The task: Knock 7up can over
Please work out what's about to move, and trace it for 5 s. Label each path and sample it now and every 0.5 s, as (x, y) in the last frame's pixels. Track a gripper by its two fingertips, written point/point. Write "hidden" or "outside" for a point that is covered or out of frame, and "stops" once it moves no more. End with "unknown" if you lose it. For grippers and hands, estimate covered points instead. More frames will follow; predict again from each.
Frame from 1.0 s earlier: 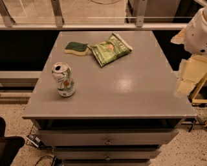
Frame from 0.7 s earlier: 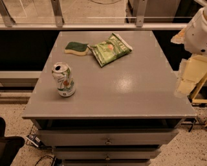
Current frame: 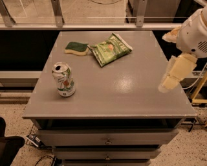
robot gripper: (161, 90)/(163, 38) (139, 92)/(146, 40) (113, 89)/(126, 38) (100, 85)/(117, 35) (94, 84)/(112, 34) (89, 84)/(108, 35) (79, 88)/(99, 41) (68, 94)/(90, 50) (58, 99)/(81, 59) (52, 97)/(73, 63) (49, 88)/(62, 68)

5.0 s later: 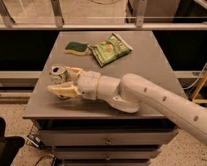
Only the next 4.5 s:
7up can: (61, 81) (60, 82) (60, 82) (60, 80) (61, 77) (68, 73) (68, 76) (66, 82) (64, 89) (64, 89)
robot gripper: (49, 88)/(62, 68) (49, 86)/(61, 69) (48, 86)/(60, 70) (49, 85)/(59, 67) (49, 84)/(59, 65) (58, 82)/(64, 63) (59, 86)/(65, 67) (58, 93)/(64, 74) (59, 101)/(64, 82) (60, 101)/(64, 83)

